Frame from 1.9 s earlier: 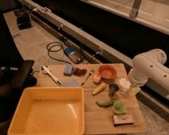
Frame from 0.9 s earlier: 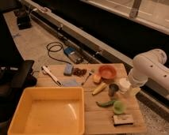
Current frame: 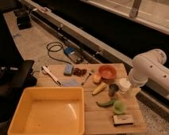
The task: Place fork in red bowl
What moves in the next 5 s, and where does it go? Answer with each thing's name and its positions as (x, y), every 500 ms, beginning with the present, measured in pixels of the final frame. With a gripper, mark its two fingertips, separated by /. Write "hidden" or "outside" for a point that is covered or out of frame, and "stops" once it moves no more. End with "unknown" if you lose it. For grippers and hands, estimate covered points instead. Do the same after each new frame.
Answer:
robot's right gripper: (131, 96)/(127, 80) (127, 83)/(120, 69) (110, 77)/(101, 63) (109, 77)/(100, 63) (98, 72)/(89, 59) (85, 72)/(75, 61) (82, 74)/(74, 64) (83, 74)/(74, 64) (85, 79)/(78, 69) (89, 81)/(82, 70) (90, 82)/(84, 72)

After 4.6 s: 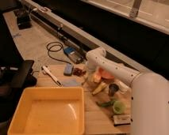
metal fork: (88, 77) (88, 77) (88, 77) (88, 77) (88, 77) (88, 78) (87, 78) (84, 70) (84, 63) (96, 63) (99, 66)
robot's right gripper: (89, 81)/(83, 71) (90, 82)/(84, 72) (91, 83)/(84, 74) (90, 83)/(83, 75) (87, 80)/(86, 78) (86, 79)/(86, 79) (86, 79)/(85, 78) (83, 71)/(82, 70) (83, 63)/(82, 63) (94, 64)/(93, 63) (98, 70)/(98, 68)

